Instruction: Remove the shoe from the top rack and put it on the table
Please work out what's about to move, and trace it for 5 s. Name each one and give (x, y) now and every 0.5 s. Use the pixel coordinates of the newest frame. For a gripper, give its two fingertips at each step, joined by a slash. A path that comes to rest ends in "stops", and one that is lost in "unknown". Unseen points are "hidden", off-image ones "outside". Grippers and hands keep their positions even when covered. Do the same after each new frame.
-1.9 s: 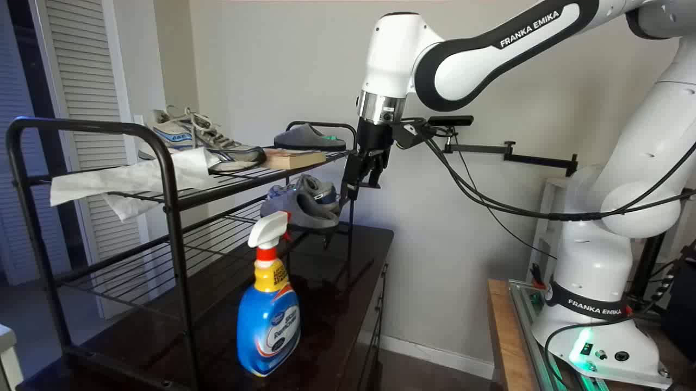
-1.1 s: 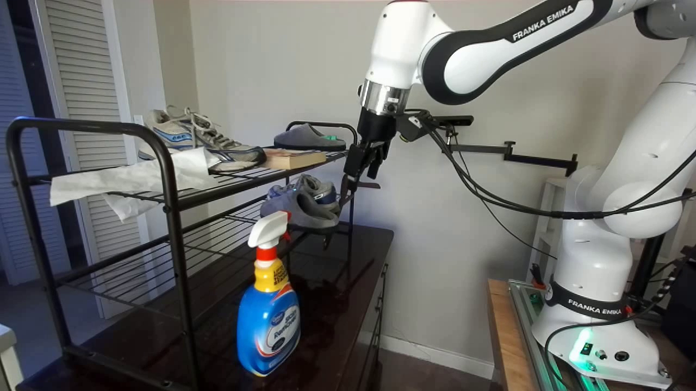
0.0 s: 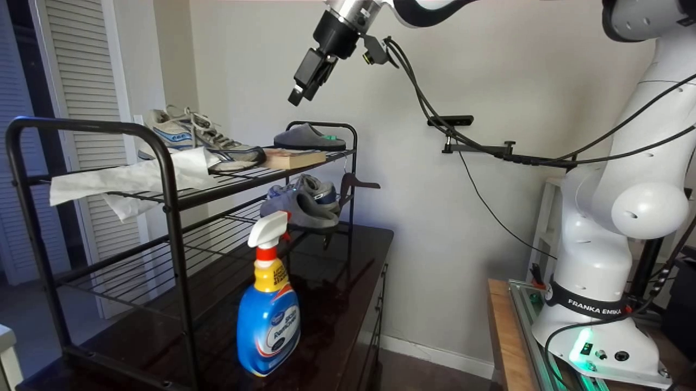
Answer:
white and blue sneaker: (201, 146) (201, 146) (201, 146) (201, 146) (201, 146) (201, 146) (201, 146) (201, 146) (200, 121) (200, 95) (210, 68)
gripper: (306, 98)/(292, 103) (265, 89)/(248, 92) (257, 81)/(239, 82) (234, 82)/(212, 84) (210, 97)/(186, 100) (207, 117)/(184, 121) (205, 127)/(182, 132) (203, 134)/(184, 139) (201, 132)/(191, 134) (190, 106)/(181, 106) (211, 51)/(202, 51)

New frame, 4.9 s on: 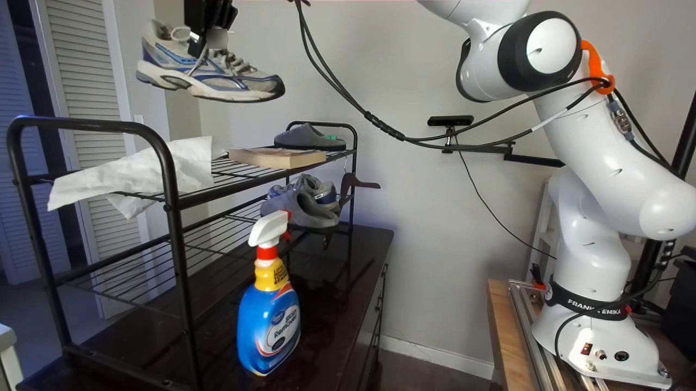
white and blue sneaker: (204, 70) (247, 60) (286, 74) (318, 114) (350, 153) (376, 188) (398, 218) (420, 248) (421, 256) (412, 256) (386, 249)
gripper: (206, 56)/(196, 56) (241, 45)/(234, 45) (275, 62)/(269, 60) (316, 95)/(312, 92) (345, 142)/(343, 141) (348, 176)/(345, 177) (364, 196)/(365, 198) (405, 242)/(414, 245) (405, 244)/(415, 247) (398, 246)/(411, 248) (377, 235)/(390, 236)

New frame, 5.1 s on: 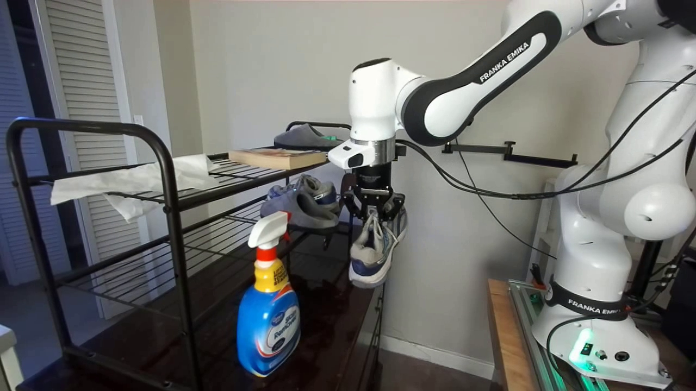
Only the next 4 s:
white and blue sneaker: (377, 247) (356, 252) (342, 262) (340, 273) (342, 283) (343, 292) stops
gripper: (366, 231)/(379, 233) (341, 237)/(354, 239) (337, 244)/(350, 246) (328, 249)/(341, 253) (333, 260)/(346, 263) (335, 276)/(347, 278) (329, 272)/(359, 277) (344, 259)/(382, 264) (373, 245)/(410, 251)

